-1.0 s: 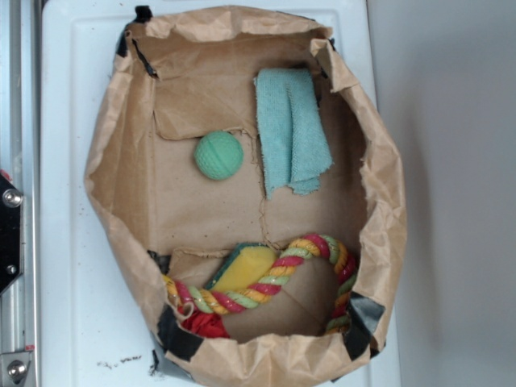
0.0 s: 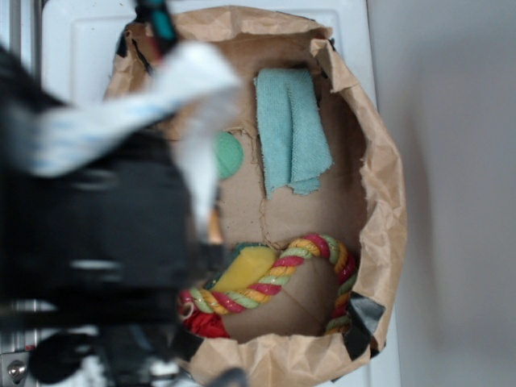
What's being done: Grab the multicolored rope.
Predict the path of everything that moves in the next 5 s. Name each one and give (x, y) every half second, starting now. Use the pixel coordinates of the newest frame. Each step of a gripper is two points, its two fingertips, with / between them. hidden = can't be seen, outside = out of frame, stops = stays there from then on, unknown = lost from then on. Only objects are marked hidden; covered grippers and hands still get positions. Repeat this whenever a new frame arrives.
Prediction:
robot's right gripper: (179, 205)/(194, 322) (288, 200)/(304, 292) (298, 200)/(313, 287) (300, 200)/(316, 287) (302, 174)/(319, 248) (308, 199)/(322, 273) (310, 206)/(331, 281) (329, 210)/(359, 288) (336, 226)/(367, 303) (328, 208)/(354, 279) (325, 216)/(351, 284)

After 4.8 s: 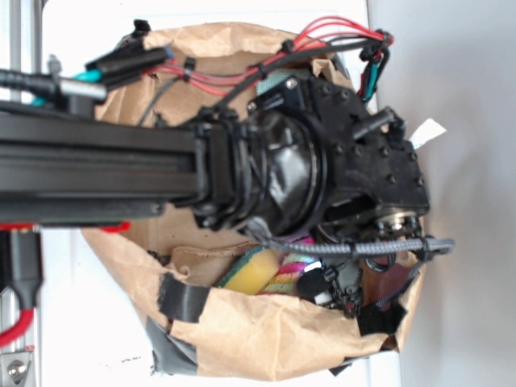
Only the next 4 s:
multicolored rope: (274, 285) (274, 285) (274, 285) (274, 285) (274, 285) (271, 274) (269, 265) (267, 257) (266, 250)
robot's right gripper: (331, 209)/(356, 278) (317, 219)/(344, 287) (316, 218)/(344, 285) (317, 219)/(345, 286) (313, 239)/(335, 306) (315, 249)/(332, 302) (309, 263)/(318, 298) (285, 276)/(290, 318) (304, 217)/(315, 260)

